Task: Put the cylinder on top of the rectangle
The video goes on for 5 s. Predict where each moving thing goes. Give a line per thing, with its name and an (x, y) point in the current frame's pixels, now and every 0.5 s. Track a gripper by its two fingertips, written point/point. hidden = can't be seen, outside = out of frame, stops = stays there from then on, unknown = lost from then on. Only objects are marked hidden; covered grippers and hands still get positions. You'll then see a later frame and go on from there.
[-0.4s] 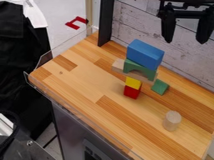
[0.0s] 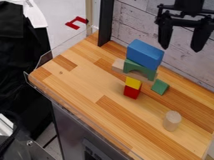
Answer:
natural wooden cylinder: (172, 121) (172, 121) (172, 121) (172, 121) (172, 121) (172, 121) (172, 121) (172, 121) (174, 122) (209, 73) (200, 24)
black robot gripper: (165, 48)/(196, 51) (164, 69)/(196, 75) (163, 89)/(196, 98) (161, 103)/(194, 111) (159, 112)/(191, 117) (161, 118)/(192, 122) (164, 122)/(195, 125) (165, 125)/(189, 127) (168, 125)/(187, 127) (201, 72)/(213, 74) (209, 32)/(213, 34)

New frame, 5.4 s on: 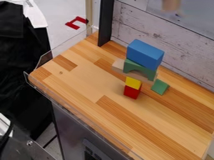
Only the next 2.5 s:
natural wooden cylinder: (172, 1) (165, 9) (161, 20) (152, 32) (149, 35) (149, 36)
black robot gripper: outside (154, 8)/(178, 8) (152, 18)/(175, 18) (144, 31)/(166, 31) (141, 34)/(162, 34) (140, 35)/(162, 35)

